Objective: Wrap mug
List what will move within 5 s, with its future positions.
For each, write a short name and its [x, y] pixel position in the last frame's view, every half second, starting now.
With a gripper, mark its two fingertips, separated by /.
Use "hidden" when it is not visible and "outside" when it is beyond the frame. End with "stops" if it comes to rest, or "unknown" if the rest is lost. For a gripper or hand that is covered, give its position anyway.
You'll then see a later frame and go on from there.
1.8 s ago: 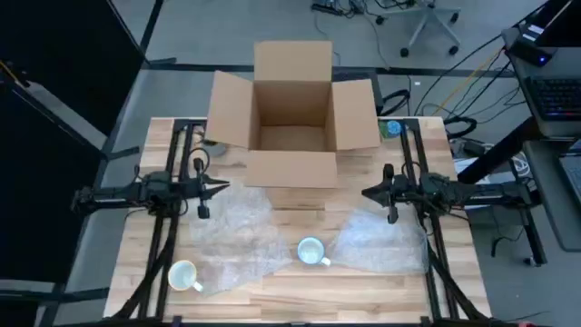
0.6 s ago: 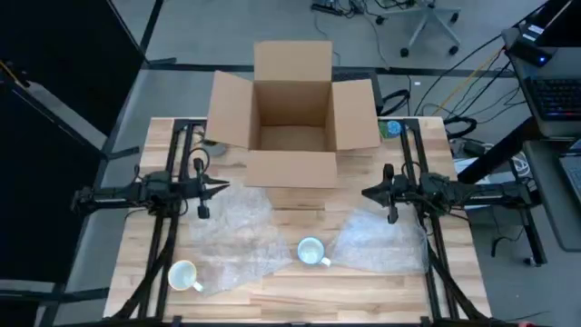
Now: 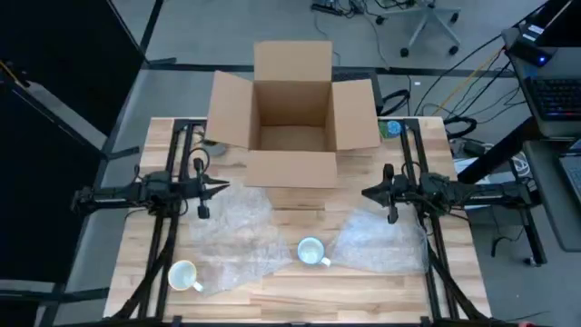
left gripper: [230, 185]/[230, 183] [230, 185]/[230, 183] [230, 185]/[230, 183] [230, 185]/[230, 183] [230, 185]/[230, 183] [229, 184]/[229, 181] [224, 176]/[224, 173] [225, 171]/[225, 168] [235, 216]/[236, 213] [234, 223]/[238, 206] [233, 228]/[238, 211]

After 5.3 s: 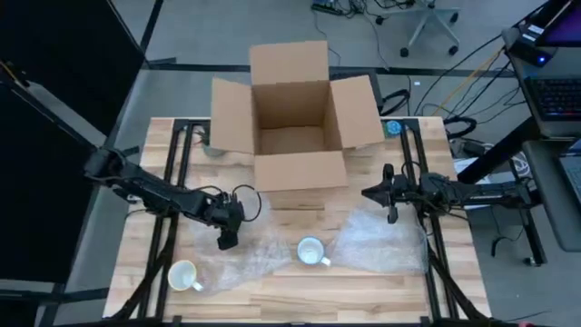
left gripper: [232, 231]/[239, 213] [235, 224]/[236, 220] [237, 222]/[238, 219] [238, 220]/[239, 217] [240, 219]/[240, 216] [241, 219]/[242, 216] [242, 219]/[243, 217] [243, 220]/[244, 217] stops
right gripper: [361, 191]/[361, 193] [361, 191]/[361, 193] [361, 191]/[361, 193] [361, 190]/[361, 193] [359, 191]/[359, 194] [352, 197]/[352, 201] [336, 214]/[338, 225] [320, 231]/[324, 250] [318, 213]/[319, 227] [316, 194]/[313, 205] [313, 178]/[311, 188]

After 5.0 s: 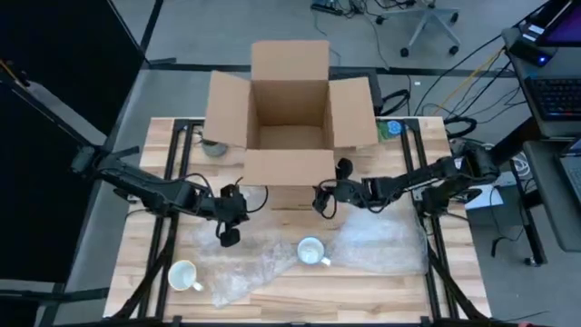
patterned mug with blue rim: [311, 251] [311, 251] [312, 250] [314, 250] [310, 250] [281, 252] [287, 255] [308, 254] [292, 263] [321, 253] [310, 243]
bubble wrap sheet: [244, 242] [244, 242] [244, 242] [244, 242] [244, 242] [244, 242] [252, 242] [261, 244] [261, 244] [281, 242] [290, 241]
right gripper: [313, 178]/[311, 188] [318, 209]/[317, 220] [318, 233]/[318, 242] [314, 237]/[315, 243] [306, 241]/[307, 244] [281, 241]/[283, 245] [288, 243]/[289, 247] [306, 244]/[307, 247] [291, 251]/[292, 254] [318, 243]/[319, 247] [309, 233]/[310, 236]

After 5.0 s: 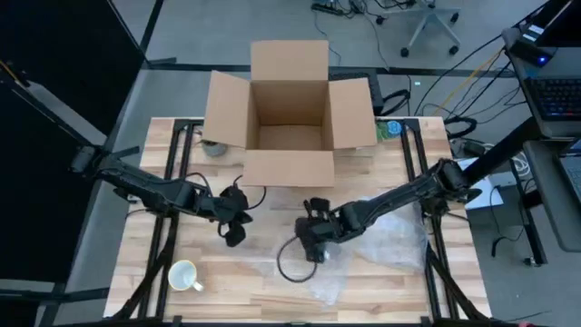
patterned mug with blue rim: [310, 243] [297, 237] [289, 233] [286, 229] [284, 226] [284, 226] [284, 226] [284, 226] [290, 230] [294, 233] [294, 233]
left gripper: [252, 221]/[253, 218] [254, 223]/[255, 220] [254, 224]/[255, 221] [254, 224]/[254, 221] [254, 224]/[254, 222] [253, 226]/[254, 223] [253, 227]/[254, 225] [252, 231]/[253, 228] [252, 238]/[253, 235] [255, 239]/[255, 237] [256, 234]/[256, 232]
right gripper: [309, 233]/[310, 236] [296, 227]/[297, 231] [290, 222]/[291, 227] [288, 216]/[290, 224] [290, 210]/[291, 224] [320, 240]/[326, 256] [330, 265]/[338, 278] [332, 271]/[335, 276] [339, 276]/[341, 279] [339, 277]/[341, 280] [318, 266]/[320, 269]

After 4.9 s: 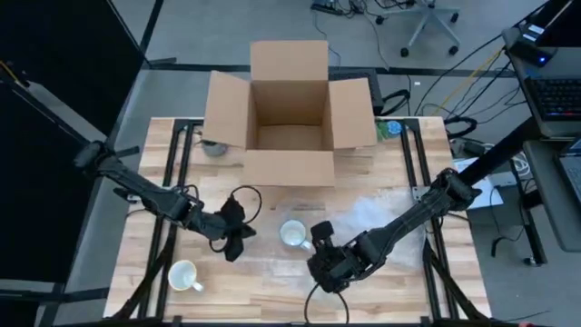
bubble wrap sheet: [294, 243] [284, 238] [281, 237] [277, 236] stops
left gripper: [256, 234]/[256, 232] [256, 234]/[256, 232] [253, 230]/[254, 228] [251, 226]/[251, 224] [248, 223]/[249, 220] [252, 227]/[253, 222] [257, 232]/[256, 224] [261, 234]/[260, 225] [261, 234]/[260, 227] [256, 235]/[256, 231] [255, 235]/[255, 233]
right gripper: [325, 271]/[327, 273] [292, 248]/[293, 251] [283, 243]/[284, 245] [274, 237]/[274, 240] [264, 232]/[265, 234] [263, 230]/[264, 232] [263, 227]/[264, 230] [262, 226]/[263, 229] [269, 225]/[271, 230] [287, 221]/[289, 233] [291, 224]/[294, 240]

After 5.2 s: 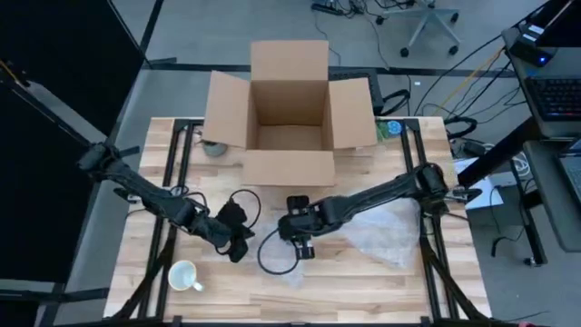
left gripper: [255, 235]/[255, 233] [257, 237]/[257, 234] [252, 238]/[251, 234] [249, 238]/[248, 230] [250, 235]/[249, 223] [258, 232]/[257, 220] [274, 232]/[274, 220] [275, 227]/[275, 220] [276, 223]/[276, 220] stops
right gripper: [290, 226]/[293, 243] [288, 229]/[290, 242] [287, 231]/[288, 239] [286, 233]/[287, 237] [286, 233]/[287, 237] [286, 233]/[287, 237] [285, 233]/[286, 237] [289, 222]/[291, 232] [295, 208]/[298, 226] [288, 209]/[290, 227] [285, 213]/[287, 229]

